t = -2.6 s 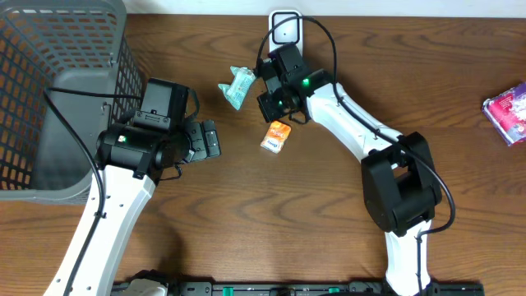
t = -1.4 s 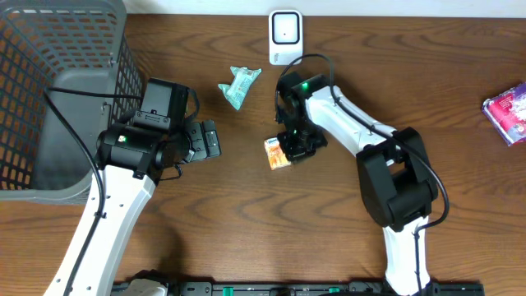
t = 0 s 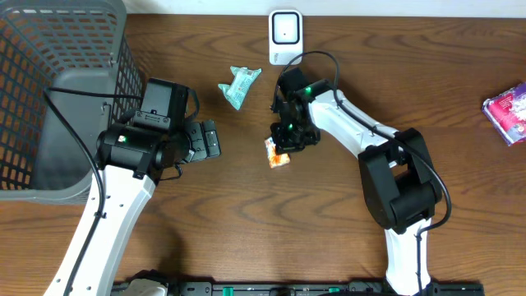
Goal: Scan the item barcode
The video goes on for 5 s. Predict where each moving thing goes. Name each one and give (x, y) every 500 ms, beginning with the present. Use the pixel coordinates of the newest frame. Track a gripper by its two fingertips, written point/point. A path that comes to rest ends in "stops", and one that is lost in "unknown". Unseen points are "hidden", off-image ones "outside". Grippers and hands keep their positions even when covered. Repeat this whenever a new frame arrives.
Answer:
small orange packet: (277, 151) hidden hidden (427, 50) hidden (474, 99) stops
mint green packet: (239, 86) (239, 86) (239, 86) (239, 86) (239, 86) (239, 86) (239, 86) (239, 86) (240, 90) (267, 113) (324, 93)
robot's right gripper: (279, 149)/(279, 149) (304, 22)/(304, 22) (303, 27)/(303, 27) (360, 26)/(360, 26) (474, 85)/(485, 84) (440, 86)/(479, 90) (296, 52)/(329, 50) (230, 77)/(258, 84) (243, 86)/(244, 87) (267, 117)/(268, 117) (339, 101)/(340, 100)

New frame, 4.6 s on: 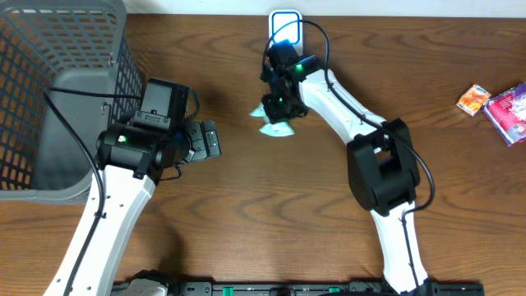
mint green packet: (274, 119) (337, 86) (344, 103) (352, 115) (352, 115) (353, 115) (337, 116) (301, 115) (307, 121) stops
robot's right gripper: (280, 117)/(281, 117) (343, 98)/(344, 97) (348, 115)/(351, 113) (315, 130)/(335, 121) (330, 123)/(349, 109) (349, 125)/(366, 115) (344, 117)/(346, 116) (297, 117)/(299, 118) (327, 109)/(343, 115) (297, 111)/(319, 107) (306, 122)/(307, 122)

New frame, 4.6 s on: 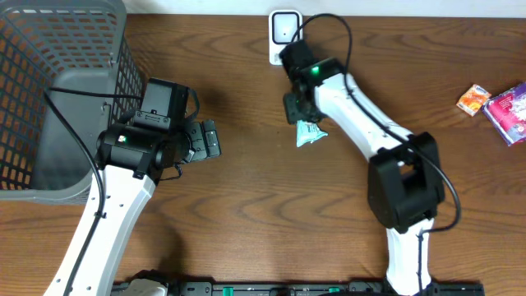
mint green packet: (308, 122) (309, 121) (282, 45) (318, 28) (420, 72) (460, 84) stops
robot's right gripper: (295, 115)/(317, 111) (304, 118)/(305, 118) (283, 17)/(283, 17) (295, 26)/(296, 26) (432, 58)/(439, 59) (453, 83)/(495, 94) (441, 82)/(493, 101) (385, 171)/(437, 180) (386, 175)/(438, 183) (382, 180)/(433, 178) (360, 201)/(403, 187)

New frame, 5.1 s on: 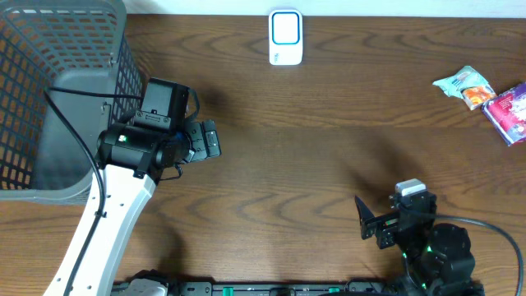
robot's left gripper: (171, 147)/(214, 139) (171, 147)/(214, 139) (171, 147)/(214, 139) (171, 147)/(214, 139) (171, 147)/(214, 139) (171, 147)/(214, 139) (167, 149)/(210, 140) (176, 153)/(217, 153) (164, 182)/(203, 189) (160, 175)/(200, 184) (151, 164)/(194, 173)
robot's right gripper: (358, 199)/(401, 184) (360, 177)/(404, 163) (363, 175)/(407, 163) (371, 171)/(415, 164) stops

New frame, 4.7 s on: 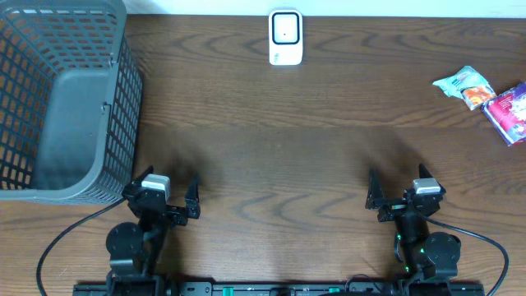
robot's left gripper: (154, 167)/(196, 176) (151, 164)/(194, 172) (151, 165)/(194, 173) (148, 165)/(191, 172) (138, 168)/(181, 168) stops

